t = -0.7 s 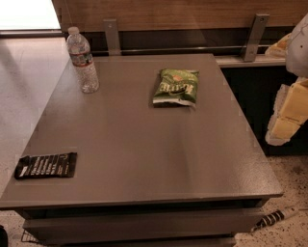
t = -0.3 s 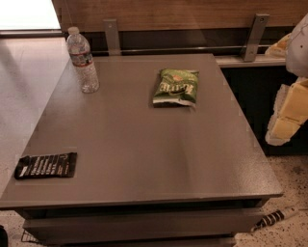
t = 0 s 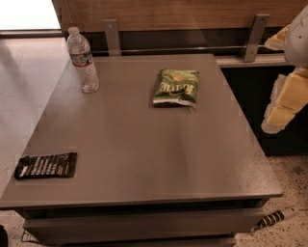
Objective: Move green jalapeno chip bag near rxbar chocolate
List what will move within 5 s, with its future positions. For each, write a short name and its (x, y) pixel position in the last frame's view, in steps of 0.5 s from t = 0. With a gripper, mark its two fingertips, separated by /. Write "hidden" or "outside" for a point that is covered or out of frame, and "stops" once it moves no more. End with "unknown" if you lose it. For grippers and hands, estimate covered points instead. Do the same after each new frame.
robot gripper with yellow fingers: (269, 129)/(265, 44) (240, 96)/(246, 24) (203, 75)/(214, 18) (187, 77)/(200, 28) (179, 79)/(194, 35) (176, 83)/(192, 43) (173, 90)/(188, 57) (170, 93)/(183, 68) (169, 90)/(178, 72) (168, 89)/(175, 74) (168, 89)/(175, 74)

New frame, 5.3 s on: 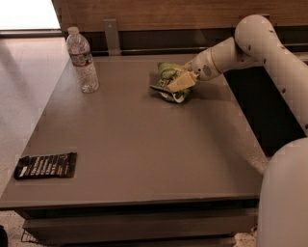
green jalapeno chip bag: (173, 82) (173, 82) (173, 82) (176, 82) (183, 79) (177, 78) (171, 77) (160, 83) (140, 103) (124, 116) (119, 122)
robot gripper with yellow fingers: (168, 89)/(175, 74) (168, 89)/(175, 74) (168, 89)/(175, 74) (170, 88)/(178, 72) (177, 84)/(185, 68) (172, 85)/(179, 65) (167, 85)/(173, 62) (156, 92)/(163, 66) (136, 112)/(142, 84) (118, 127)/(124, 97) (113, 133)/(117, 102)

